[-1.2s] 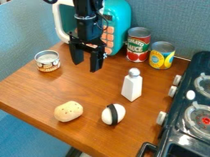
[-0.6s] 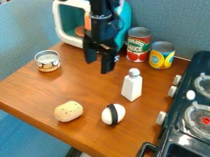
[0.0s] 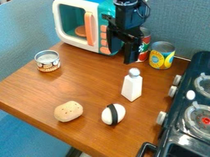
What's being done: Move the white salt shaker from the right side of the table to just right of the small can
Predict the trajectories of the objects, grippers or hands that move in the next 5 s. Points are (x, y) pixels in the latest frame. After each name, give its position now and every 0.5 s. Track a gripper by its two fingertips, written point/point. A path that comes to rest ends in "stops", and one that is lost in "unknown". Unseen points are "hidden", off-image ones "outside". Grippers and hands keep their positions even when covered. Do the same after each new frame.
white salt shaker: (132, 86) (132, 86) (132, 86) (131, 85) (130, 83) (114, 72) (89, 59) (79, 59) (76, 62) (73, 64) (74, 64)
black robot gripper: (115, 51)/(129, 63) (124, 59)/(137, 71) (128, 67)/(142, 80) (126, 69)/(139, 82) (124, 69)/(136, 80) (108, 59)/(119, 68) (83, 49)/(94, 55) (73, 49)/(83, 55) (70, 52)/(81, 57) (67, 55)/(79, 60) (64, 49)/(81, 55)

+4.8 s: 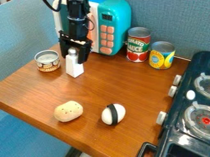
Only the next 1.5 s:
black robot gripper: (66, 57)/(82, 63) (61, 43)/(78, 48) (54, 50)/(71, 57) (58, 64)/(76, 73)

